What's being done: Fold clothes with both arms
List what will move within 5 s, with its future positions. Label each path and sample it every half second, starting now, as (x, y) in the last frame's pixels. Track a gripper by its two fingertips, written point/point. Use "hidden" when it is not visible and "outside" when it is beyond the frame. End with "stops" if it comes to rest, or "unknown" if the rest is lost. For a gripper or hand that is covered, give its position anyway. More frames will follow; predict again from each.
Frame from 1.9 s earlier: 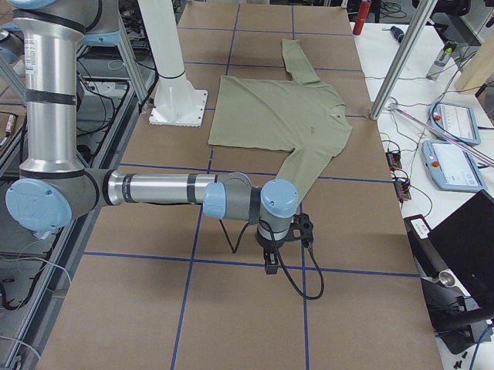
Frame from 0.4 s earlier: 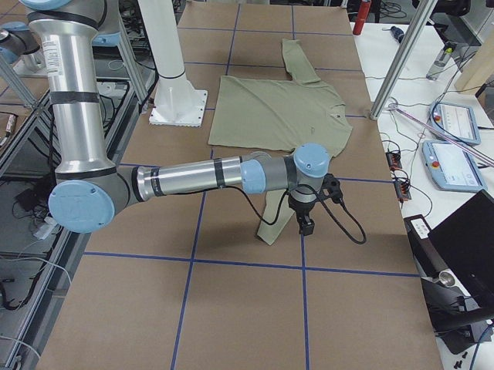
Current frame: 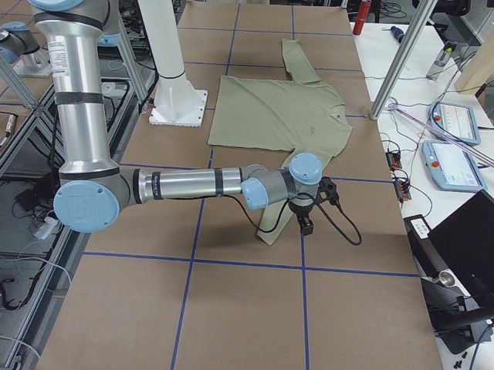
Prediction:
robot's right gripper: (294, 208)/(303, 231) (281, 217)/(287, 240) (273, 221)/(276, 243) (265, 225)/(268, 246) (265, 223)/(269, 243) (265, 227)/(267, 242) (264, 229)/(266, 243) (264, 233)/(264, 239) (265, 231)/(265, 232) (275, 197)/(276, 198) (303, 145)/(303, 146)

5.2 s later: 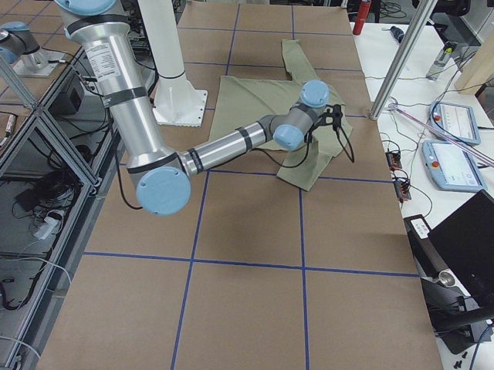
robot's left gripper: outside outside outside outside outside outside outside outside outside/(291, 2) (296, 10)/(296, 16) (293, 24)/(295, 31)
robot's right gripper: (308, 126)/(308, 126) (306, 75)/(306, 76) (290, 68)/(290, 69) (291, 71)/(291, 71) (299, 71)/(299, 72) (300, 68)/(301, 69) (296, 65)/(297, 68) (295, 55)/(297, 68) (300, 62)/(301, 76) (306, 81)/(306, 95) (307, 101)/(310, 116)

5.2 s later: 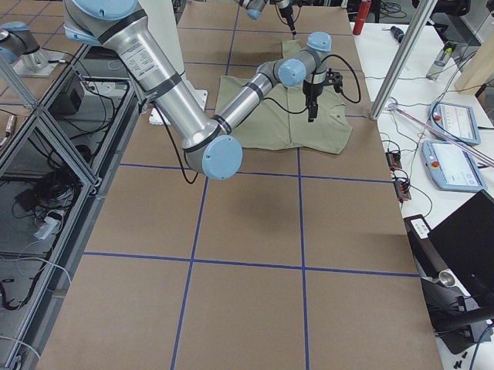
robot's left gripper: (292, 28)/(294, 35) (290, 35)/(292, 42) (293, 38)/(295, 44) (293, 39)/(295, 45) (293, 39)/(295, 45) (293, 41)/(295, 45) (295, 43)/(295, 44) (296, 42)/(296, 42) (297, 39)/(297, 39) (294, 61)/(294, 61) (302, 71)/(302, 71)
robot's right gripper: (308, 106)/(310, 121) (307, 108)/(310, 123) (307, 107)/(310, 122) (307, 106)/(310, 122) (307, 105)/(310, 121) (307, 105)/(310, 120) (307, 106)/(310, 121) (308, 106)/(311, 121) (309, 107)/(312, 123) (306, 109)/(309, 125) (301, 118)/(304, 135)

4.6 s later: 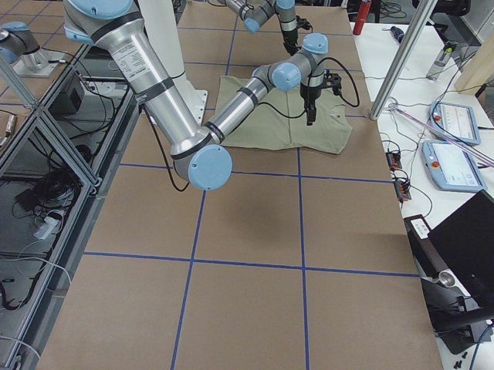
robot's left gripper: (294, 64)/(294, 64) (304, 71)/(304, 71) (310, 87)/(310, 87) (303, 98)/(303, 98) (292, 112)/(296, 112) (290, 89)/(302, 91) (287, 48)/(294, 52) (288, 26)/(291, 33) (292, 16)/(293, 23) stops
robot's right gripper: (306, 109)/(309, 125) (301, 121)/(304, 138) (299, 140)/(303, 159) (298, 147)/(302, 166) (299, 145)/(303, 164) (298, 141)/(302, 160) (291, 121)/(293, 138) (290, 109)/(292, 122) (292, 106)/(294, 117) (291, 112)/(294, 122) (293, 118)/(295, 124)

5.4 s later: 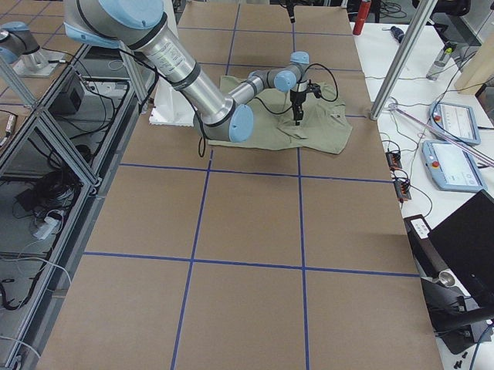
robot's right gripper: (295, 120)/(297, 125) (296, 120)/(297, 123) (296, 121)/(297, 124) (295, 123)/(296, 125) (295, 124)/(296, 124) (291, 129)/(291, 130) (286, 135)/(286, 135) (285, 136)/(286, 141) (283, 130)/(286, 142) (286, 126)/(289, 138) (288, 130)/(291, 142)

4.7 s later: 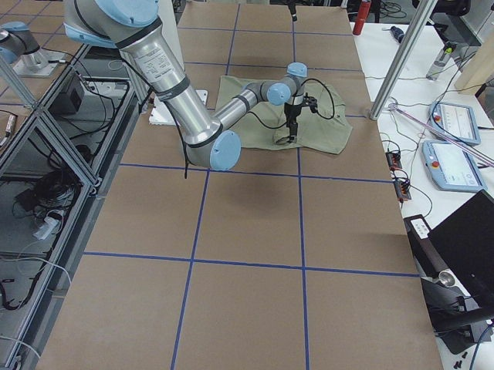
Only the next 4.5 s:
robot's left gripper: (293, 15)/(295, 22) (291, 17)/(292, 24) (283, 25)/(284, 31) (278, 31)/(279, 37) (276, 29)/(278, 34) (275, 29)/(276, 33) (275, 28)/(275, 32) (274, 27)/(275, 32) (274, 27)/(275, 31) (270, 33)/(271, 37)
robot's right gripper: (288, 128)/(291, 139) (284, 131)/(287, 144) (257, 129)/(257, 143) (238, 121)/(236, 135) (223, 130)/(219, 144) (218, 133)/(213, 146) (215, 136)/(211, 148) (213, 138)/(210, 148) (211, 143)/(211, 143) (211, 137)/(211, 138)

